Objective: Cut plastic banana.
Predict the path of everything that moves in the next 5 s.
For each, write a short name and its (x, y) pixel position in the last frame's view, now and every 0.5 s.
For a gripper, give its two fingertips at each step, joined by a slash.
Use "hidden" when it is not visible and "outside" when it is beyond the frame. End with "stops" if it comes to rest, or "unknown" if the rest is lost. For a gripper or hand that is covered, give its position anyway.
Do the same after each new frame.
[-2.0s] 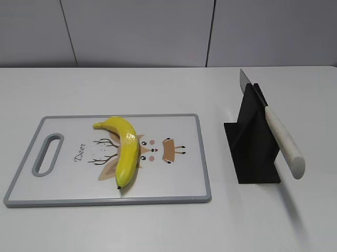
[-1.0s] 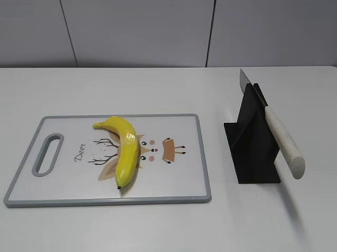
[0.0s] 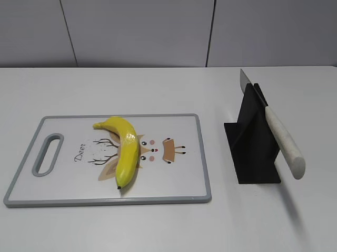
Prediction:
white-handled knife: (272, 122) (272, 122) (272, 122) (272, 122) (272, 122) (272, 122) (273, 116) (275, 103) (278, 90) (266, 69) (227, 38)
robot's right gripper: outside outside (323, 140)/outside (282, 141)/(312, 133) (263, 165)/(300, 156) (280, 166)/(291, 164) (280, 166)/(291, 164) (285, 153)/(296, 152) (294, 133)/(306, 131) (285, 88)/(296, 85) (259, 61)/(266, 54)

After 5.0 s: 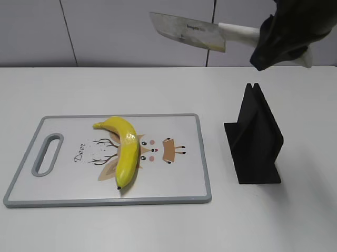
white-handled knife: (227, 38) (185, 64) (150, 87) (137, 93) (134, 94) (135, 95) (140, 114) (147, 129) (146, 114) (145, 98) (147, 97)
robot's left gripper: outside outside outside/(0, 82) (71, 62)/(67, 93) (82, 90)/(77, 115) (81, 105)/(81, 105) (91, 120)/(91, 120) (103, 142)/(103, 142) (102, 133)/(102, 133) (94, 106)/(94, 106) (95, 100)/(93, 115)
robot's right gripper: (259, 61)/(266, 54) (237, 85)/(239, 77) (209, 92)/(208, 85) (191, 101)/(190, 95) (190, 101)/(189, 94) (194, 101)/(194, 94) (198, 124)/(197, 118) (198, 146)/(198, 140) (203, 130)/(202, 124) (206, 107)/(206, 100) (207, 107)/(206, 101)

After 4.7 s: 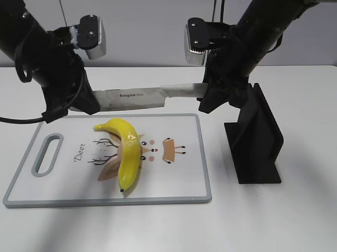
white-handled knife: (145, 97) (149, 97) (160, 92) (185, 48) (232, 34) (278, 66) (292, 82) (306, 99) (296, 109) (282, 119) (278, 123)
robot's left gripper: (94, 107)/(94, 107) (96, 94)/(96, 120) (51, 47)/(71, 69) outside/(3, 32) outside outside stops
robot's right gripper: (206, 107)/(206, 100) (208, 107)/(207, 101) (213, 103)/(213, 97) (216, 60)/(220, 56) (261, 61)/(268, 57) (321, 108)/(332, 106) outside (325, 142)/outside (298, 137)/(309, 138) (286, 145)/(297, 146) (270, 118)/(309, 118)

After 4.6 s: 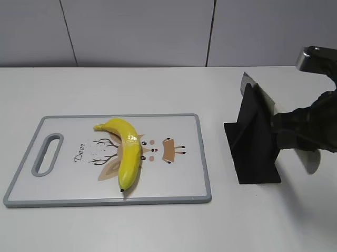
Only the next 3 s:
white-handled knife: (280, 120) (278, 123) (275, 127) stops
robot's right gripper: (284, 143)/(297, 144) (272, 114)/(311, 111) outside outside outside outside outside

